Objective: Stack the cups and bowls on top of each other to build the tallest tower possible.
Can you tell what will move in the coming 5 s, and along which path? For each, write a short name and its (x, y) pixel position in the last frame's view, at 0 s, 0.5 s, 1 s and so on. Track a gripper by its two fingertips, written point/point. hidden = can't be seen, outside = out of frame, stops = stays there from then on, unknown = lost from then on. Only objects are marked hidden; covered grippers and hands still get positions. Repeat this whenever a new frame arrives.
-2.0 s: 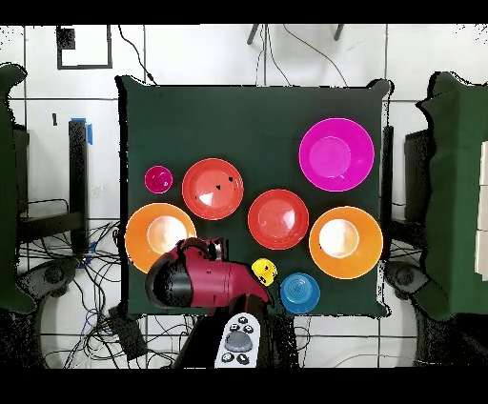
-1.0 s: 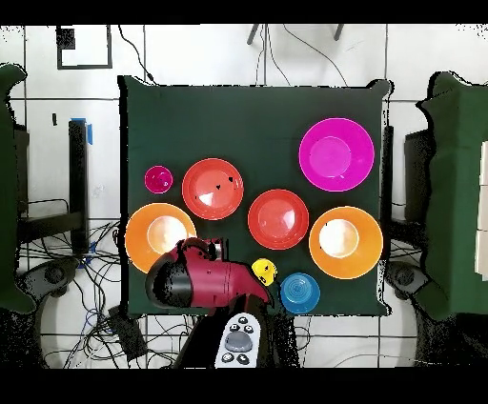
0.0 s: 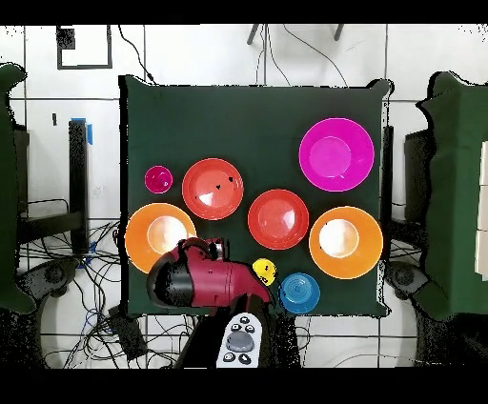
gripper: (204, 238)/(219, 238) (207, 237)/(222, 237) (210, 237)/(225, 237) (210, 237)/(225, 237) (209, 237)/(224, 237) (207, 237)/(222, 237) (207, 237)/(222, 237) (208, 238)/(223, 238) (228, 232)/(244, 233) (252, 236)/(267, 239) (255, 250)/(270, 252)

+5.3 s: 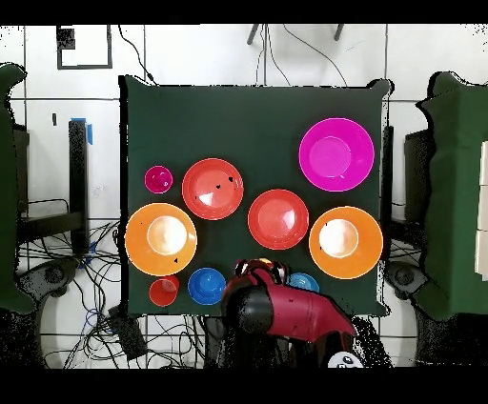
translucent teal bowl: (300, 293) (300, 293) (300, 293) (300, 293) (300, 293) (300, 299) (299, 308) (303, 297) (308, 281) (310, 274) (308, 274)
gripper: (257, 258)/(273, 260) (276, 267)/(291, 270) (289, 278)/(304, 281) (289, 287)/(304, 289) (285, 303)/(299, 305) (285, 313)/(299, 315) (283, 316)/(297, 318) (285, 315)/(298, 316) (296, 299)/(309, 301) (298, 290)/(313, 291) (296, 288)/(310, 289)

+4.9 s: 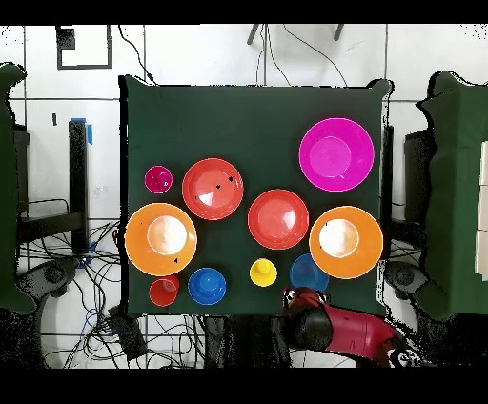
translucent teal bowl: (310, 273) (303, 278) (303, 278) (303, 278) (303, 278) (303, 278) (303, 278) (303, 278) (301, 279) (305, 278) (310, 280)
gripper: (296, 288)/(311, 289) (293, 287)/(307, 287) (286, 283)/(300, 283) (280, 284)/(294, 284) (276, 284)/(290, 283) (273, 285)/(287, 284) (273, 285)/(286, 283) (274, 285)/(287, 283) (280, 284)/(284, 283) (285, 280)/(285, 280) (291, 276)/(291, 276)

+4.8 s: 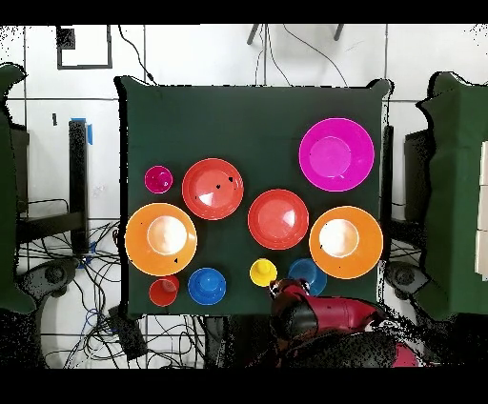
translucent teal bowl: (307, 278) (313, 283) (313, 290) (306, 292) (293, 286) (259, 275) (228, 264) (213, 259) (211, 249) (215, 232) (217, 217)
gripper: (287, 278)/(287, 278) (293, 281)/(293, 281) (293, 288)/(293, 288) (286, 291)/(286, 291) (271, 281)/(271, 281) (238, 272)/(238, 272) (207, 261)/(207, 261) (193, 254)/(193, 254) (191, 243)/(191, 243) (195, 227)/(195, 227) (197, 210)/(197, 210)

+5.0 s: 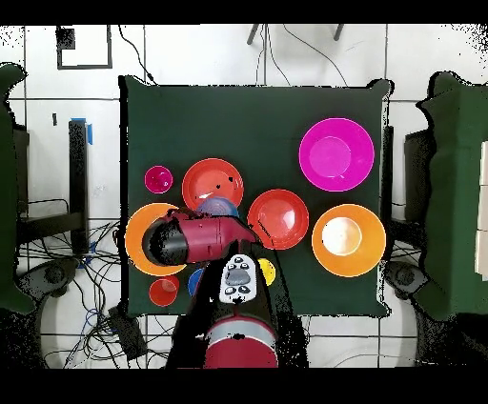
translucent teal bowl: (217, 217) (220, 201) (219, 200) (216, 197) stops
gripper: (197, 211)/(197, 211) (199, 200)/(199, 200) (200, 195)/(200, 195) (199, 195)/(201, 195) (193, 192)/(207, 194) (194, 191)/(208, 193) (194, 178)/(209, 180) (194, 169)/(210, 172) (215, 182)/(231, 187) (252, 198)/(268, 205) (269, 218)/(284, 224)

